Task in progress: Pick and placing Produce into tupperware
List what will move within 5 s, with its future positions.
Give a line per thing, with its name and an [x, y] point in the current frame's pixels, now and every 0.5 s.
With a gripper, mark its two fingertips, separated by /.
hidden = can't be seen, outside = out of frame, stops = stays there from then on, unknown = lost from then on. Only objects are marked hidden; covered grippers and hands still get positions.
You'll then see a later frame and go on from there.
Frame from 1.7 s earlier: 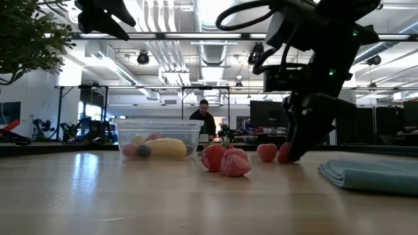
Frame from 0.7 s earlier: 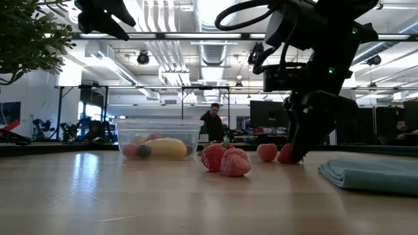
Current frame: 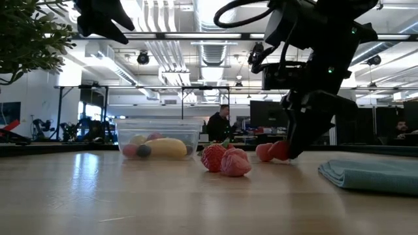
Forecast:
red strawberry: [281, 150] [280, 152] [279, 152] [278, 153] [276, 153] [277, 153] [261, 137] [204, 121] [174, 109] [171, 114] [169, 129]
smooth pink peach: [265, 152] hidden hidden hidden hidden hidden [276, 151] stops
robot's left gripper: [127, 37]/[132, 24] [126, 41]/[132, 28] [126, 40]/[132, 27] [127, 40]/[133, 27] [127, 41]/[133, 27] [126, 41]/[133, 27] [126, 41]/[133, 27] [126, 40]/[132, 26] [123, 37]/[127, 23] [106, 29]/[107, 14] [93, 63]/[93, 49]
robot's right gripper: [290, 158]/[287, 155] [296, 164]/[292, 159] [285, 162]/[280, 156] [277, 160]/[275, 155] [274, 160]/[271, 155] [274, 165]/[271, 161] [266, 153]/[264, 151] [194, 112]/[196, 113] [157, 108]/[162, 109] [176, 116]/[183, 117] [197, 101]/[204, 103]

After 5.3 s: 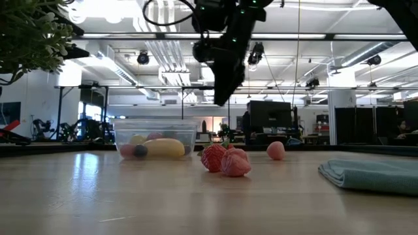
smooth pink peach: [276, 151] [276, 151] [276, 151] [276, 151] [276, 151] [276, 151] [276, 151] [274, 150] [241, 116] [189, 103] [169, 128]
robot's left gripper: [89, 54]/[86, 36] [99, 72]/[96, 54] [97, 88]/[95, 71] [102, 74]/[98, 60] [102, 79]/[98, 68] stops
robot's right gripper: [216, 103]/[221, 105] [261, 115]/[265, 116] [287, 134]/[284, 132] [282, 137]/[278, 135] [278, 135]/[273, 133] [278, 145]/[272, 142] [278, 156]/[275, 152] [277, 156]/[275, 153] [245, 123]/[246, 123] [188, 103]/[192, 105] [162, 120]/[169, 124]

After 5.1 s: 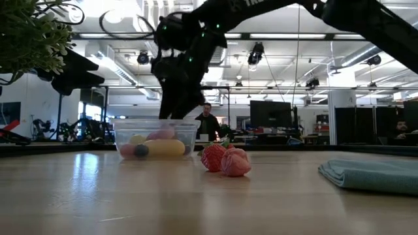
wrinkled pink fruit: [236, 163] [236, 163] [236, 163] [236, 163] [236, 163] [236, 163] [236, 163] [223, 163] [208, 164] [201, 165] [201, 165]
robot's right gripper: [163, 119]/[171, 123] [218, 70]/[225, 77] [222, 64]/[233, 76] [291, 27]/[299, 34] [278, 48]/[283, 65] [315, 135]/[299, 136] [276, 132]/[264, 128] [233, 149]/[232, 145] [213, 166]/[217, 156] [194, 159]/[201, 154] [200, 169]/[205, 163]

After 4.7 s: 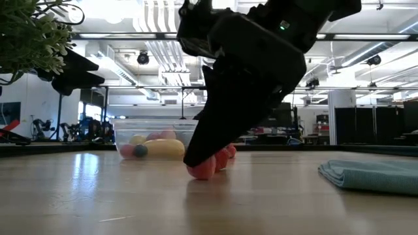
wrinkled pink fruit: [201, 165] [201, 165] [201, 165] [197, 149] [182, 72] [182, 104] [153, 142] stops
robot's right gripper: [192, 159]/[199, 155] [196, 169]/[202, 163] [193, 177]/[200, 170] [199, 171]/[203, 167] [173, 76]/[178, 80] [175, 108]/[181, 112] [191, 104]/[198, 107] [213, 115]/[221, 118] [214, 132]/[229, 135] [219, 157]/[233, 157] [214, 167]/[228, 165]

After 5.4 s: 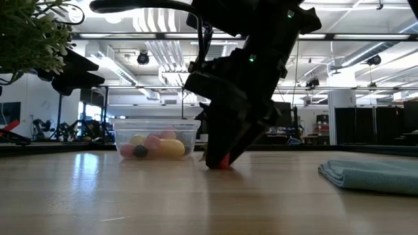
seeded red strawberry: [217, 157] [207, 148] [195, 143] [182, 138] [182, 139] [185, 140] stops
leafy red strawberry: hidden [226, 151] [226, 151] [226, 151] [226, 151] [226, 151] [226, 151] [226, 151] [226, 151] [225, 146] [210, 128]
robot's right gripper: [210, 166]/[224, 164] [203, 157]/[212, 156] [166, 96]/[176, 99] [167, 96]/[178, 101] [206, 115]/[219, 114] [228, 138]/[230, 132] [226, 143]/[227, 138] [230, 155]/[227, 148] [230, 159]/[227, 153] [226, 158]/[224, 154] [222, 127]/[221, 125]

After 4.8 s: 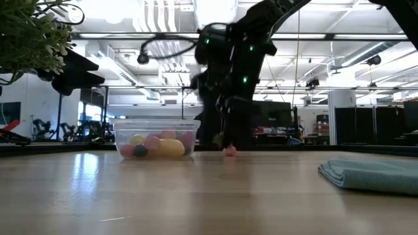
leafy red strawberry: [224, 140] [190, 112] [159, 108] [135, 140] stops
small pink fruit: [229, 151] [229, 151] [229, 151] [229, 151] [229, 151] [229, 151] [229, 151] [227, 144] [215, 128] [173, 99] [157, 136]
robot's right gripper: [224, 148]/[223, 145] [185, 83]/[188, 85] [167, 95]/[174, 98] [225, 121]/[230, 121] [226, 142]/[227, 139] [230, 152]/[231, 148] [229, 156]/[230, 152] [227, 154]/[228, 152] [213, 126]/[215, 126] [166, 92]/[170, 95] [166, 56]/[177, 64]

